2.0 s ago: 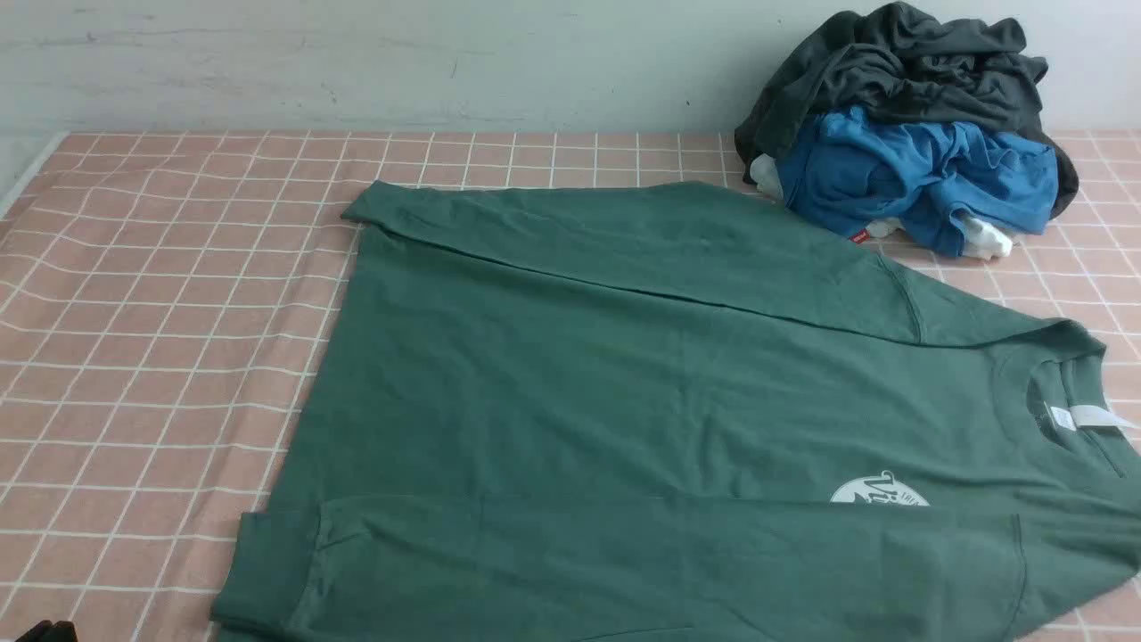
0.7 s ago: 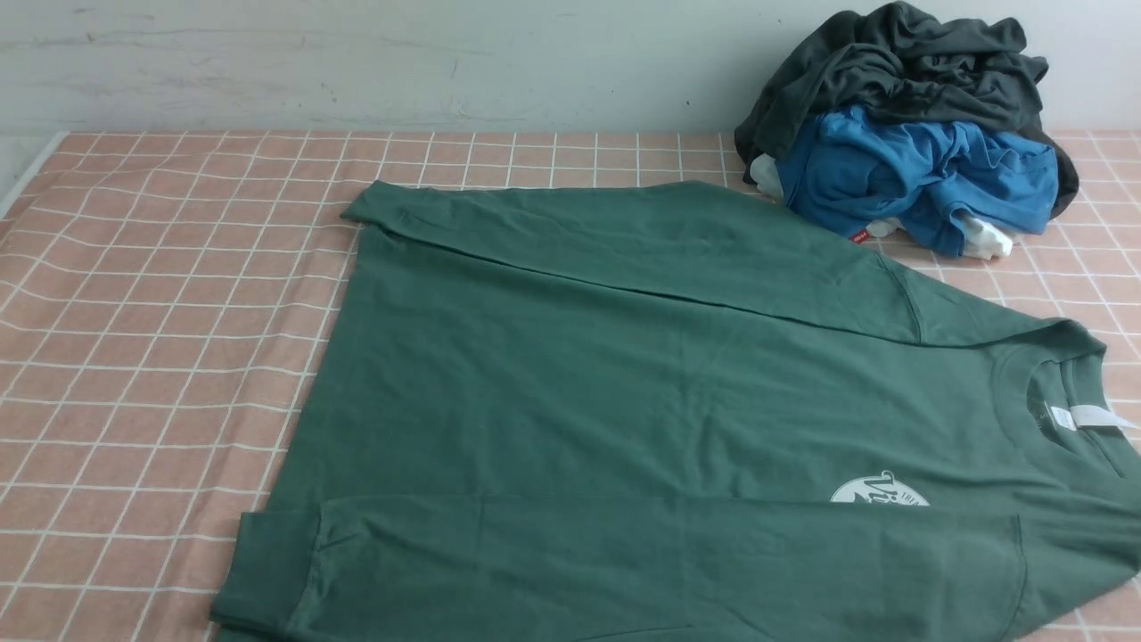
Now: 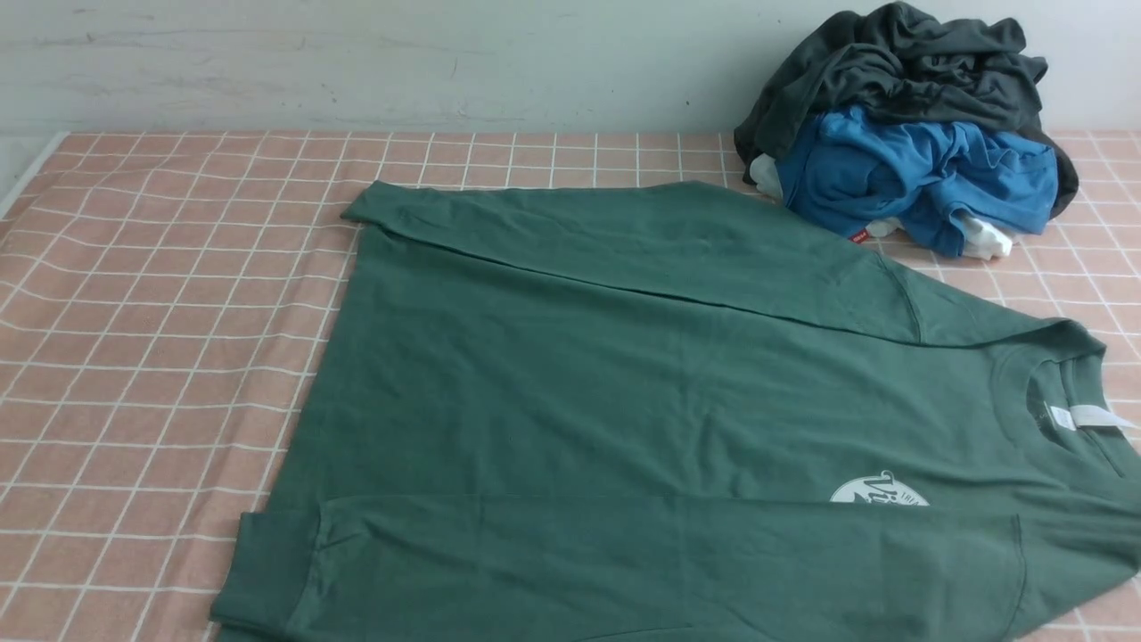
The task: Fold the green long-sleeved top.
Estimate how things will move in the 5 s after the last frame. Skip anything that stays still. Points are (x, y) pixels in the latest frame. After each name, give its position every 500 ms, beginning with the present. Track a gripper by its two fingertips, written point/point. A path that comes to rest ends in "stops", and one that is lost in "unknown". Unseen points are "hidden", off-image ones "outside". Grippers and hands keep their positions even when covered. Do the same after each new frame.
robot's left gripper: outside (224, 502)/(232, 503) (243, 517)/(272, 517) (250, 389)/(251, 389) (313, 267)/(324, 268) (330, 181)/(369, 180) (348, 190)/(352, 189) (331, 180)/(331, 180) (310, 263)/(311, 264) (309, 258)/(309, 258) (315, 239)/(316, 239)
robot's right gripper: outside (1046, 470)/(1048, 469) (992, 448)/(993, 447) (992, 447)/(993, 447) (989, 444)/(990, 443) (988, 435)/(989, 435) (988, 434)/(989, 434) (988, 441)/(989, 441) (976, 428)/(982, 427) (890, 309)/(933, 302) (908, 334)/(921, 332)

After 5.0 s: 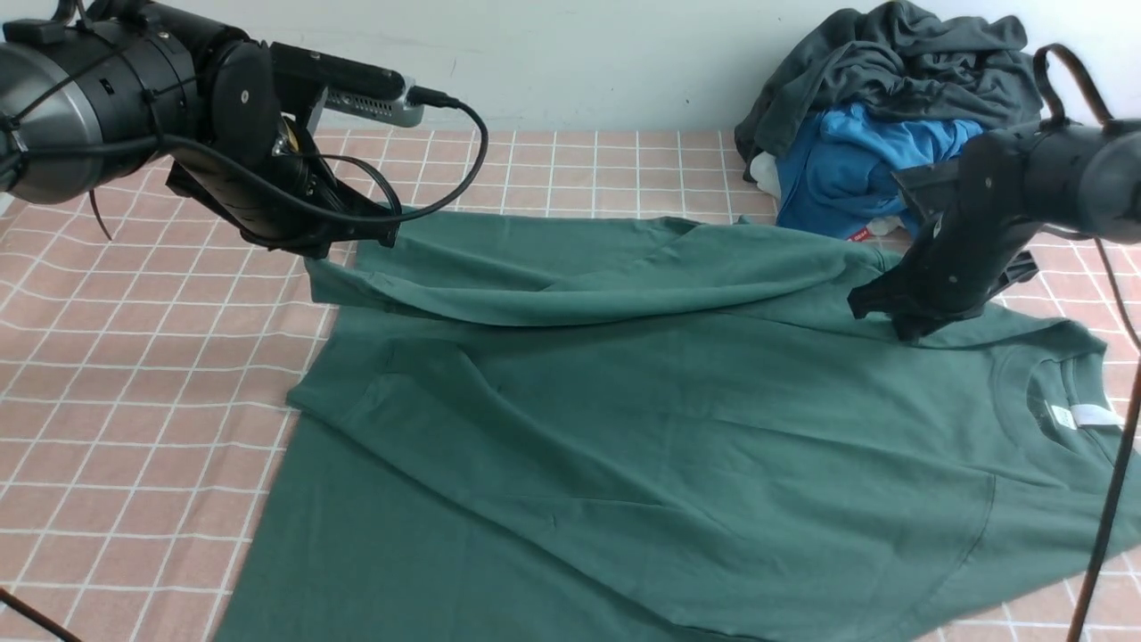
green long-sleeved top: (660, 446) (660, 446) (660, 446) (660, 446) (660, 446) (660, 446) (660, 446) (645, 452) (642, 453) (624, 438) (594, 411)
robot's left gripper: (315, 239)/(316, 239) (274, 271)/(275, 271) (270, 331)/(301, 344) (353, 500)/(387, 550) (282, 576)/outside (278, 616)/outside (254, 632)/(254, 634) (171, 578)/(171, 578) (189, 588)/(189, 588) (175, 563)/(176, 563) (205, 234)/(206, 234)
robot's right gripper: (908, 334)/(921, 332) (973, 283)/(974, 282) (961, 311)/(985, 305) (891, 281)/(900, 278) (847, 480)/(847, 480) (833, 480)/(833, 480) (831, 470)/(831, 470) (936, 566)/(937, 556) (995, 640)/(991, 584) (1034, 597)/(1034, 595) (1019, 311)/(1020, 310)

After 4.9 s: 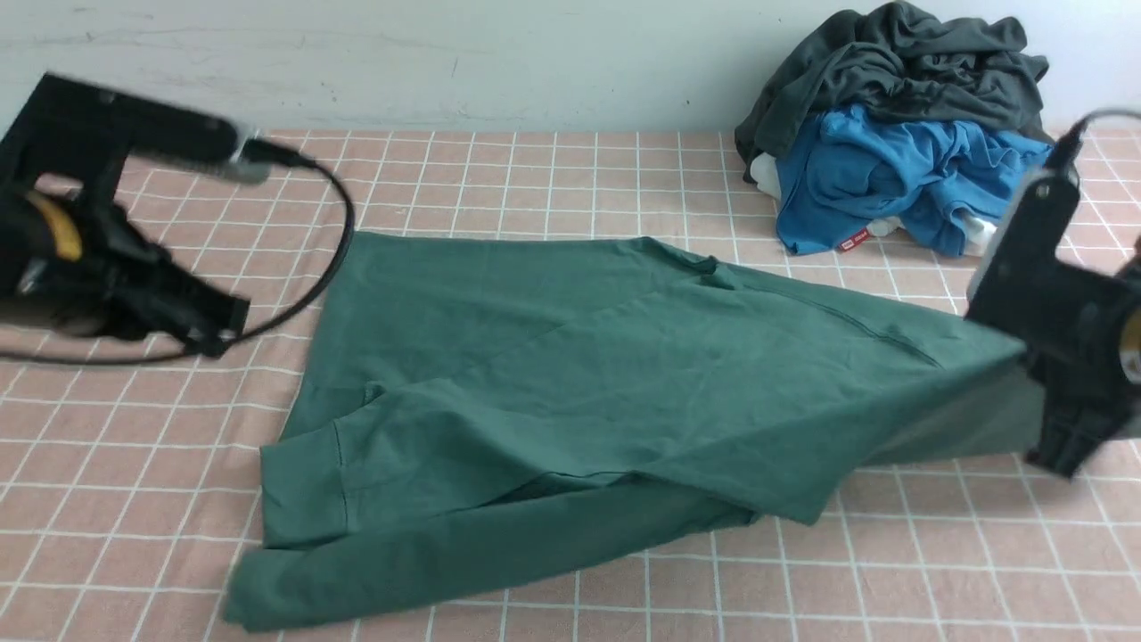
green long-sleeved top: (588, 407) (615, 428) (615, 428) (615, 428) (615, 428) (615, 428) (615, 428) (615, 428) (615, 428) (615, 427) (615, 436)
robot's left gripper: (162, 291)/(162, 291) (298, 406)/(299, 407) outside (327, 536)/(341, 568) (273, 556)/(296, 588) outside (324, 573)/(325, 575) outside (312, 607)/(322, 640) (294, 621)/(295, 622) (235, 590)/(235, 590)
robot's right gripper: (1047, 357)/(1048, 356) (1001, 401)/(1002, 400) (936, 422)/(937, 421) (917, 416)/(918, 415) (902, 415)/(903, 415) (891, 414)/(892, 413) (890, 421)/(891, 421) (873, 422)/(874, 422) (873, 428)/(874, 428) (881, 431)/(882, 431) (1019, 426)/(1020, 425)

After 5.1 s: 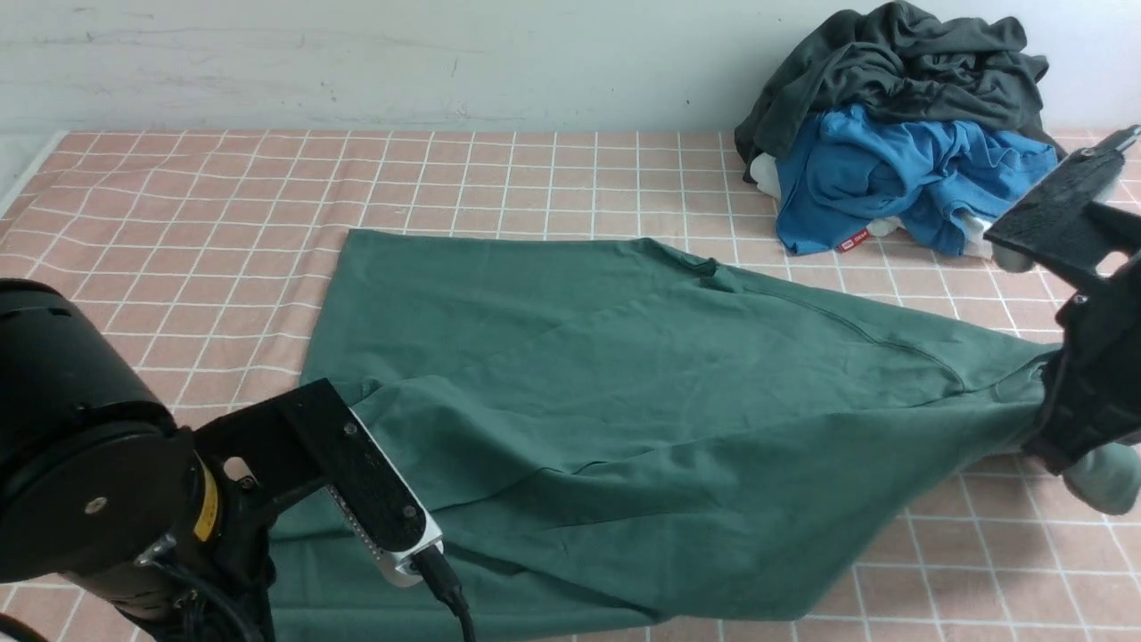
robot's left gripper: (226, 587)/(226, 587) outside (277, 638)/outside outside (313, 599)/(314, 601) (289, 600)/(306, 630) (275, 544)/(275, 544) (291, 545)/(307, 602) (292, 577)/(303, 623) (301, 607)/(309, 638) (307, 625)/outside
robot's right gripper: (1057, 430)/(1058, 429) (1036, 406)/(1038, 405) (992, 379)/(993, 378) (951, 385)/(952, 384) (951, 387)/(952, 386) (950, 389)/(951, 388) (953, 398)/(954, 397) (944, 392)/(945, 391) (939, 392)/(940, 391) stops

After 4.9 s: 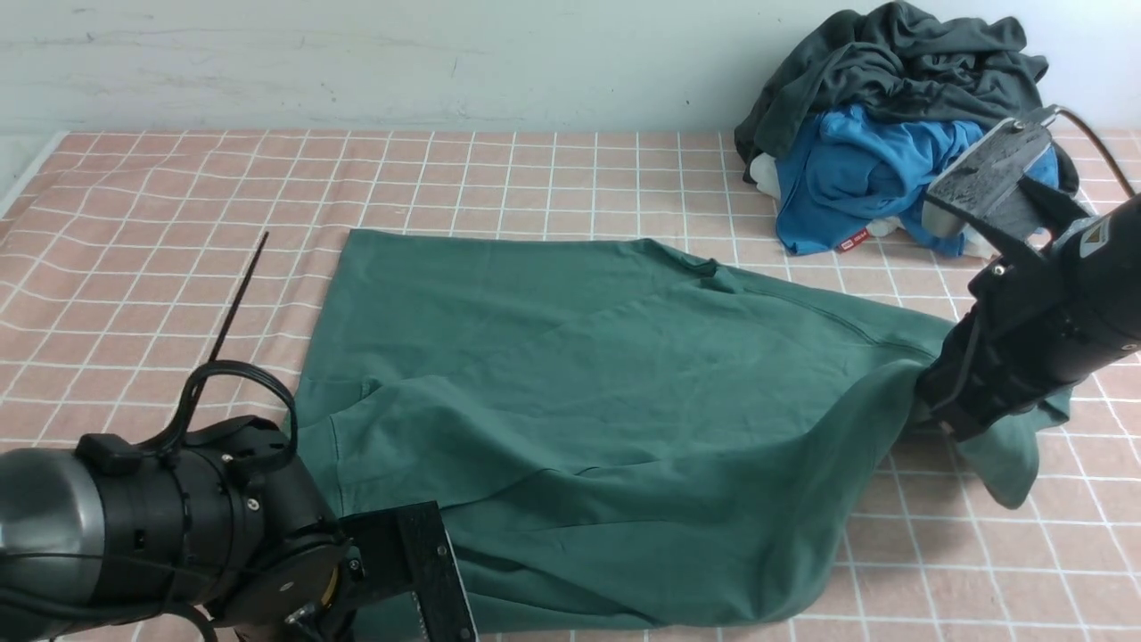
green long-sleeved top: (608, 435) (608, 433) (626, 378) (633, 343) (633, 348) (633, 348) (633, 348) (634, 348) (638, 348) (638, 348) (663, 351)
robot's left gripper: (304, 613)/outside (275, 628)/(276, 629) (212, 417)/(214, 418) (293, 198)/(294, 199) (313, 170)/(358, 187) (237, 144)/(270, 156) (181, 6)/(222, 22) (86, 215)/(106, 219) (112, 382)/(127, 385) (138, 379)/(151, 381) (140, 377)/(154, 378)
robot's right gripper: (935, 392)/(936, 391) (928, 399)/(929, 398) (1094, 353)/(1095, 351) (952, 265)/(953, 264) (952, 246)/(981, 224) (740, 314)/(740, 314) (728, 196)/(731, 195) (873, 392)/(878, 389) (1136, 319)/(1138, 319) (1039, 379)/(1112, 393) (1081, 398)/(1090, 399)

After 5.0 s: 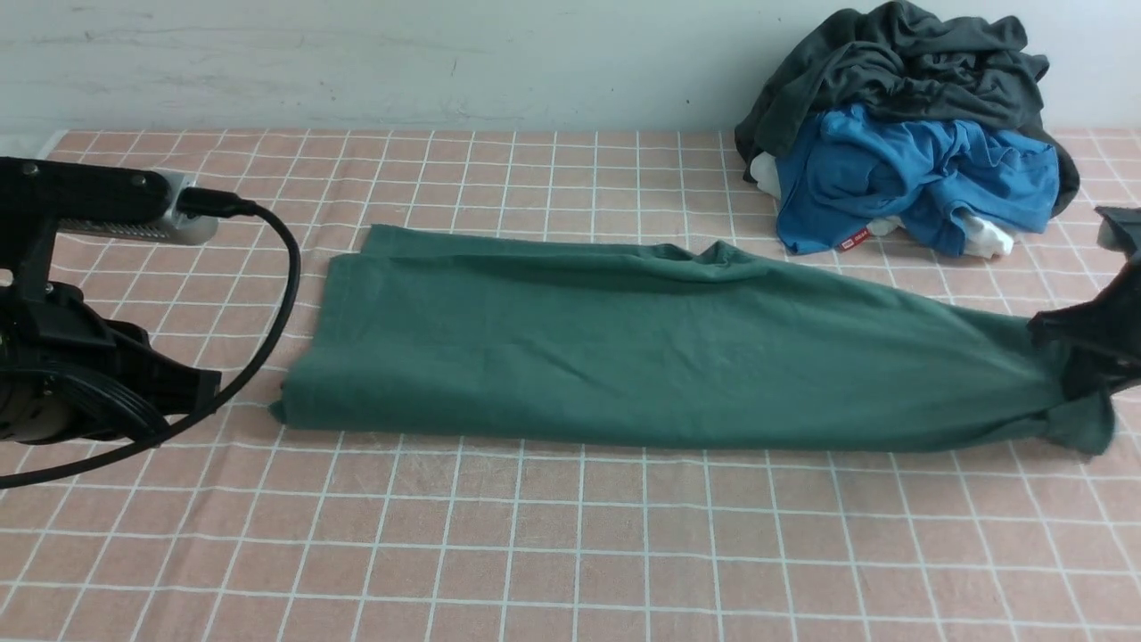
green long-sleeved top: (663, 351) (653, 338) (635, 338) (615, 351) stops
robot's left gripper: (140, 377)/(154, 378) (164, 385)/(177, 386) (173, 390)/(186, 390) (107, 342)/(121, 345) (199, 333)/(213, 339) (103, 379)/(119, 392) (150, 562)/(163, 573) (173, 607)/(186, 618) (174, 609)/(186, 621) (176, 618)/(188, 630) (176, 619)/(188, 631)
robot's right gripper: (1081, 398)/(1090, 399) (1097, 150)/(1104, 150) (539, 215)/(548, 215) (526, 211)/(562, 203) (421, 369)/(421, 369) (541, 155)/(541, 155) (833, 561)/(834, 560) outside (1008, 628)/(1008, 627) outside outside

